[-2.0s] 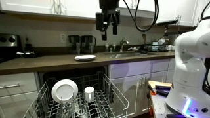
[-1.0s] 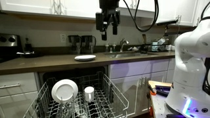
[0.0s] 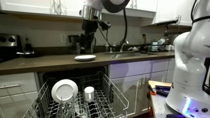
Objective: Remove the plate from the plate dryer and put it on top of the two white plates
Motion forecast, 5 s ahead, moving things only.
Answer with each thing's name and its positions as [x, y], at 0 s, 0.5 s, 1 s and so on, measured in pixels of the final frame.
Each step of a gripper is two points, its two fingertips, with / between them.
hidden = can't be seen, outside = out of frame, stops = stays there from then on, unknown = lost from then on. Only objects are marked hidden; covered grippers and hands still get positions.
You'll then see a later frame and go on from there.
gripper: [88, 48]/[83, 53] [80, 59]/[77, 64] [77, 62]/[76, 66] [79, 62]/[78, 67] [76, 66]/[75, 71] [70, 71]/[69, 76] [69, 74]/[67, 80] [69, 76]/[67, 82] [69, 79]/[67, 85] [70, 78]/[67, 84] [72, 78]/[67, 84]

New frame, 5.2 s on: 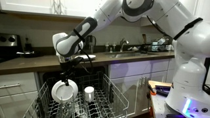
gripper: [73, 79]/[68, 85] [79, 80]/[73, 87] [79, 80]/[73, 88] [75, 81]/[68, 88] [73, 82]/[66, 89] [70, 83]/[63, 91] [65, 87]/[60, 93] [72, 86]/[70, 91] [74, 85]/[72, 90] [70, 84]/[69, 89] [67, 85]/[66, 87]

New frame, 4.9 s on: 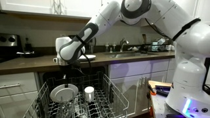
white plate: [64, 93] [64, 93] [64, 93] [64, 93] [65, 91] [66, 89] [66, 86] [66, 84] [67, 81] [68, 78] [69, 73]
gripper: [68, 84]/[67, 87] [66, 84]/[65, 87] [65, 86]/[65, 89] [65, 88]/[65, 89] [66, 86]/[66, 87] [66, 83]/[66, 84] [67, 81]/[66, 81] [66, 79]/[65, 79] [66, 76]/[66, 76] [66, 73]/[66, 73] [67, 68]/[66, 69]

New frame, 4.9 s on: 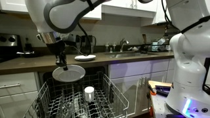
white plate: [69, 73] [73, 69] [75, 64] [78, 59] [80, 55] [81, 51] [84, 50] [85, 51] [86, 53] [86, 54] [86, 55]
gripper: [66, 69]/[66, 70] [70, 65]/[69, 66] [73, 62]/[73, 63] [75, 56]/[75, 57] [76, 52]/[76, 53] [77, 50]/[77, 51] [80, 49]/[80, 49] [83, 50]/[83, 51] [83, 52]/[83, 53] [85, 53]/[85, 54] [83, 54]/[83, 55]

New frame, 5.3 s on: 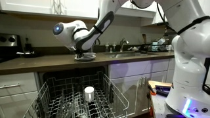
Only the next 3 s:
gripper: [83, 54]/[83, 55] [83, 54]/[83, 55] [82, 54]/[82, 57] [82, 54]/[82, 57] [80, 54]/[80, 58] [77, 53]/[77, 59] [73, 49]/[72, 58]

